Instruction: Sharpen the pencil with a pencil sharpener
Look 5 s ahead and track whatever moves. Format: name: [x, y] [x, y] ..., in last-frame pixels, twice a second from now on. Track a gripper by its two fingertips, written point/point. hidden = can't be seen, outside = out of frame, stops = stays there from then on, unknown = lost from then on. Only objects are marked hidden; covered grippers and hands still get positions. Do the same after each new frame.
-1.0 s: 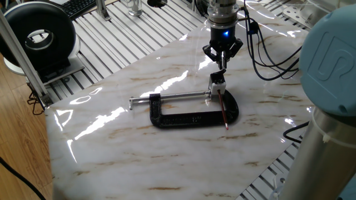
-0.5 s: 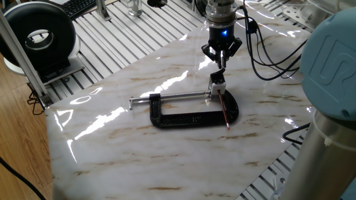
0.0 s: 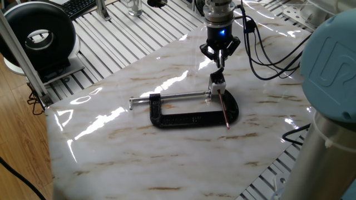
gripper: [213, 68]/[213, 68] [211, 67]/[211, 67] [210, 67]/[210, 67] [209, 67]/[209, 67] [207, 66]/[207, 66] [204, 67]/[204, 67] [200, 68]/[201, 68] [198, 69]/[198, 69] [198, 70]/[198, 70] [198, 72]/[198, 72] [198, 74]/[199, 74]

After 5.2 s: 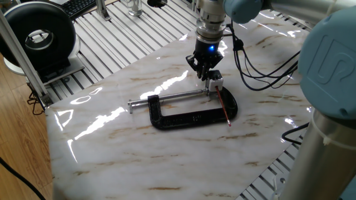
gripper: [199, 74]/[199, 74] [202, 75]/[203, 75] [203, 75]/[204, 75] [200, 75]/[208, 73] [197, 74]/[209, 70] [202, 61]/[212, 58] [200, 55]/[209, 52] [195, 56]/[197, 55] [199, 54]/[204, 53] [200, 52]/[205, 50] [199, 51]/[203, 50]

